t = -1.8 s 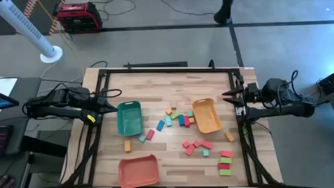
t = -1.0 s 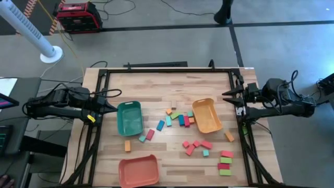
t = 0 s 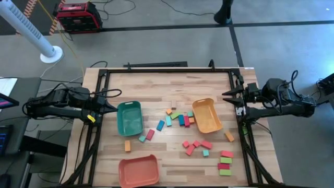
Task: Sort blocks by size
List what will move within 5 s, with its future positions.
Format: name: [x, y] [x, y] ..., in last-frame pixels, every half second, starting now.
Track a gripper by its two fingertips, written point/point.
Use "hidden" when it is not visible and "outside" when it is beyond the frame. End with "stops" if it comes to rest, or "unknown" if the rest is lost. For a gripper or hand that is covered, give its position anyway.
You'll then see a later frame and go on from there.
robot's left gripper: [119, 110]/[119, 110] [119, 110]/[119, 110] [119, 110]/[119, 110] [119, 110]/[119, 110] [119, 110]/[119, 110] [119, 110]/[119, 110] [119, 110]/[119, 110] [119, 110]/[119, 110] [122, 106]/[122, 106] [127, 107]/[127, 107] [131, 109]/[131, 109]
robot's right gripper: [222, 100]/[221, 94] [222, 100]/[221, 94] [222, 100]/[221, 94] [222, 100]/[221, 94] [222, 100]/[221, 94] [222, 100]/[221, 94] [222, 99]/[222, 93] [226, 92]/[225, 87] [207, 92]/[206, 87] [189, 95]/[188, 90] [190, 96]/[190, 90]

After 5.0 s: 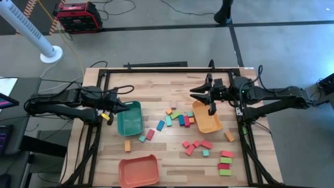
robot's left gripper: [131, 109]/[131, 109] [131, 110]/[131, 110] [138, 109]/[138, 112] [154, 118]/[152, 125] [159, 122]/[160, 128] [162, 123]/[164, 129] [160, 122]/[161, 127] [160, 120]/[160, 126] [156, 120]/[158, 125] stops
robot's right gripper: [190, 96]/[190, 90] [190, 97]/[190, 92] [190, 103]/[190, 98] [196, 107]/[197, 102] [201, 113]/[201, 109] [203, 115]/[203, 111] stops

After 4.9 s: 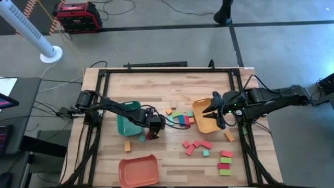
teal rectangular block: [171, 121] [171, 121] [171, 121] [171, 121] [171, 121] [171, 121] [171, 121] hidden [159, 124] stops
robot's left gripper: [156, 122]/[157, 126] [147, 115]/[147, 119] [127, 116]/[129, 121] [127, 115]/[129, 121] [149, 114]/[149, 121] [167, 112]/[166, 119] [174, 112]/[174, 118] [174, 112]/[174, 118] [176, 114]/[175, 118] [178, 111]/[179, 117] [176, 113]/[177, 115]

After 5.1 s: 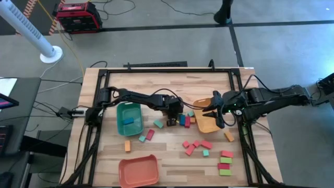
robot's left gripper: [176, 113]/[176, 114] [157, 107]/[157, 109] [133, 109]/[133, 111] [131, 116]/[131, 118] [131, 116]/[131, 118] [131, 115]/[131, 118] [131, 113]/[132, 119] [133, 111]/[135, 117] [141, 113]/[141, 119] [143, 117]/[142, 124] [142, 117]/[141, 124]
robot's right gripper: [203, 116]/[203, 111] [203, 116]/[203, 112] [203, 116]/[202, 111] [201, 116]/[200, 111] [197, 118]/[197, 114] [197, 119]/[197, 114] [192, 118]/[192, 113] [183, 117]/[183, 113] [183, 114]/[183, 110] [180, 111]/[181, 106] [174, 112]/[174, 104]

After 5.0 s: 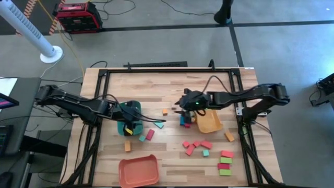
orange plastic bin: [207, 115] [207, 115] [207, 115] [207, 115] [207, 115] [207, 115] [207, 115] [207, 115] [209, 110] stops
robot's left gripper: [142, 117]/[141, 124] [138, 111]/[137, 118] [137, 112]/[137, 118] [141, 113]/[140, 119] [141, 112]/[141, 119] [141, 112]/[140, 119] [140, 114]/[139, 120] [140, 116]/[139, 122] [142, 110]/[142, 117] stops
robot's right gripper: [174, 112]/[174, 104] [166, 112]/[166, 104] [166, 115]/[166, 107] [163, 115]/[163, 107] [163, 117]/[163, 110] [166, 118]/[166, 113] [173, 113]/[173, 108] [191, 117]/[192, 111] [197, 117]/[198, 111] [197, 114]/[198, 109] [205, 110]/[208, 105]

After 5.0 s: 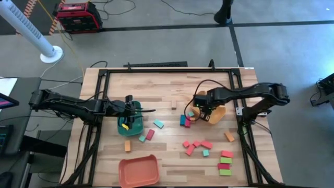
blue rectangular block: [183, 120] [183, 120] [183, 120] [183, 120] [183, 120] [183, 120] [182, 120] [177, 120] [174, 120] stops
red rectangular block: [187, 122] [187, 122] [187, 122] [187, 122] hidden hidden [187, 122] [182, 122] [179, 122] stops
robot's right gripper: [205, 110]/[208, 105] [206, 109]/[209, 102] [191, 113]/[193, 105] [180, 115]/[180, 107] [187, 128]/[186, 119] [193, 126]/[193, 118] [192, 123]/[193, 115] [191, 125]/[191, 119] [190, 118]/[191, 112] [206, 108]/[207, 102] [209, 109]/[212, 102]

